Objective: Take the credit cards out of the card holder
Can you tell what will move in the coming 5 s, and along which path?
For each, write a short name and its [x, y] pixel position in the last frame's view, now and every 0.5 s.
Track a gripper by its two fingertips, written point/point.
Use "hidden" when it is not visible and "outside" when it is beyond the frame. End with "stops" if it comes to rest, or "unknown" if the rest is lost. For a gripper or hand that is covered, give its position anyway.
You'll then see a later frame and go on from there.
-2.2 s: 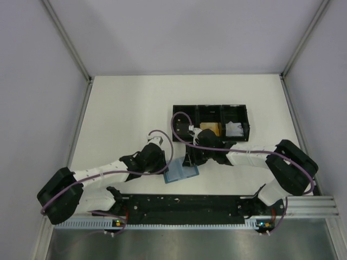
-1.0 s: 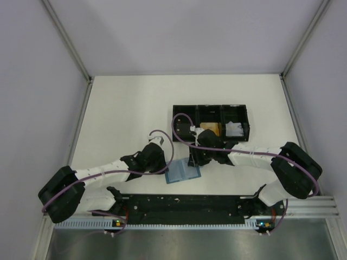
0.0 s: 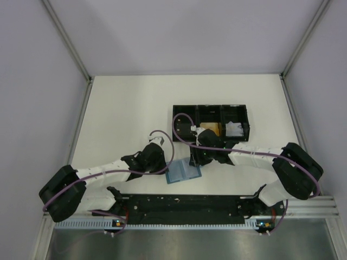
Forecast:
robot's left gripper: [167, 169]/[168, 169] [167, 170]/[168, 170] [168, 170]/[169, 170] [168, 170]/[169, 170] [168, 170]/[169, 170] [169, 170]/[169, 170] [169, 170]/[169, 170] [167, 171]/[168, 171] [163, 163]/[168, 163] [182, 169]/[186, 168] [184, 170]/[189, 169]
robot's right gripper: [190, 164]/[195, 162] [189, 165]/[192, 164] [186, 165]/[189, 163] [181, 166]/[190, 161] [186, 167]/[195, 162] [187, 167]/[192, 164] [180, 167]/[184, 166] [170, 167]/[173, 165] [178, 163]/[182, 161] [193, 166]/[195, 165] [194, 165]/[195, 165]

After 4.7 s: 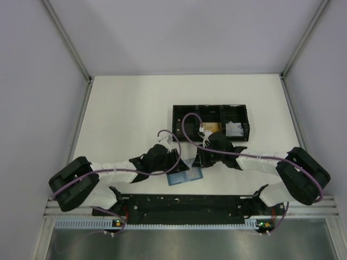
silver credit card: [192, 170] [192, 170] [191, 170] [190, 170] [189, 170] [187, 171] [186, 170] [185, 171] stops
robot's left gripper: [184, 169]/[188, 168] [185, 170]/[189, 168] [183, 170]/[188, 168] [183, 170]/[187, 169] [183, 171]/[186, 170] [182, 170]/[184, 169] [182, 169]/[182, 169] [182, 169]/[182, 169] [179, 171]/[179, 171] stops
robot's right gripper: [193, 165]/[195, 164] [192, 166]/[194, 166] [195, 165]/[196, 164] [195, 167]/[196, 167] [194, 167]/[194, 167] [191, 170]/[191, 170] [191, 169]/[191, 169] [189, 167]/[189, 167] [191, 168]/[191, 168] [190, 167]/[190, 167] [187, 168]/[187, 168]

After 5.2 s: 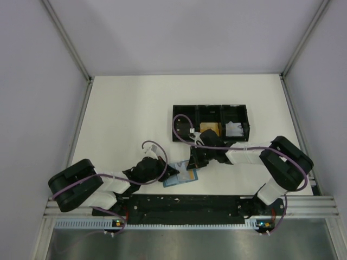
silver credit card: [183, 172] [182, 172] [181, 171] [180, 171] [179, 171] [179, 171] [178, 171] [178, 170] [176, 169] [169, 165] [165, 165]
robot's left gripper: [178, 171]/[178, 171] [177, 171]/[177, 171] [174, 171]/[174, 171] [171, 170]/[171, 170] [175, 170]/[175, 170] [173, 171]/[174, 170] [174, 170]/[174, 170] [174, 167]/[175, 167] [173, 168]/[173, 168] [164, 165]/[164, 165] [160, 165]/[160, 165]

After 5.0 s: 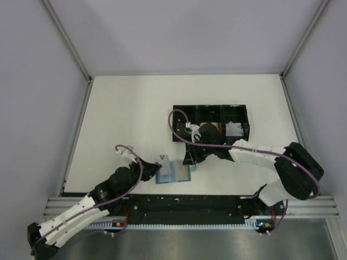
silver credit card: [165, 165] [178, 168] [183, 169] [185, 166] [217, 140] [234, 128] [235, 128] [234, 129] hidden [234, 129] [234, 129]
robot's left gripper: [160, 165]/[160, 165] [172, 168]/[172, 168] [179, 169]/[179, 169] [171, 154]/[179, 167] [129, 134]/[148, 137] [129, 140]/[148, 141] [129, 140]/[147, 141] [142, 146]/[157, 149] [157, 159]/[170, 161] [154, 168]/[167, 169] [160, 171]/[167, 171]
robot's right gripper: [184, 163]/[187, 161] [185, 161]/[188, 153] [187, 163]/[187, 163] [189, 161]/[189, 161] [222, 130]/[222, 130] [242, 122]/[242, 122] [235, 123]/[235, 123] [237, 117]/[246, 118] [203, 141]/[210, 139] [182, 162]/[188, 160] [181, 167]/[188, 165]

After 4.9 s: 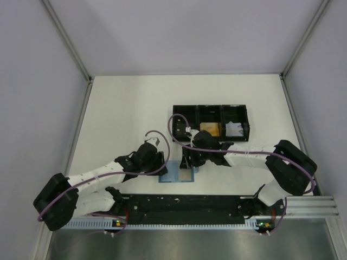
blue card holder: [176, 171] [183, 172] stops
gold credit card: [185, 171] [191, 171] stops
robot's left gripper: [158, 171]/[167, 171] [164, 173]/[165, 172] [165, 173]/[165, 173] [165, 174]/[165, 174] [165, 174]/[165, 174] [166, 175]/[166, 175] [165, 175]/[165, 175] [166, 175]/[166, 175] [166, 175]/[166, 175] [165, 175]/[165, 175] [160, 169]/[162, 169]
robot's right gripper: [181, 167]/[188, 164] [181, 167]/[188, 165] [187, 165]/[195, 163] [188, 167]/[195, 165] [187, 168]/[193, 166] [185, 168]/[191, 167] [189, 167]/[196, 165] [188, 168]/[195, 166] [182, 168]/[188, 167] [165, 171]/[170, 169] [174, 163]/[180, 160]

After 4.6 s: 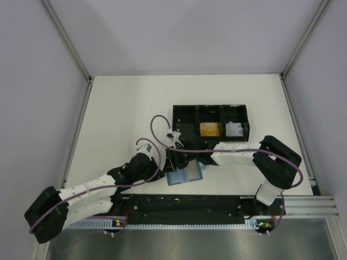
robot's left gripper: [164, 174]/[164, 174] [162, 169]/[164, 169] [172, 173]/[174, 173] [174, 174]/[174, 174] [174, 174]/[174, 174] [173, 174]/[174, 174] [173, 174]/[174, 174] [174, 174]/[174, 174] [173, 173]/[175, 173] [172, 175]/[179, 174] [177, 178]/[180, 178]
robot's right gripper: [164, 172]/[169, 169] [182, 162]/[188, 159] [189, 167]/[197, 165] [188, 168]/[195, 165] [189, 167]/[196, 165] [189, 168]/[196, 165] [186, 168]/[193, 166] [180, 169]/[186, 168] [178, 171]/[182, 170] stops

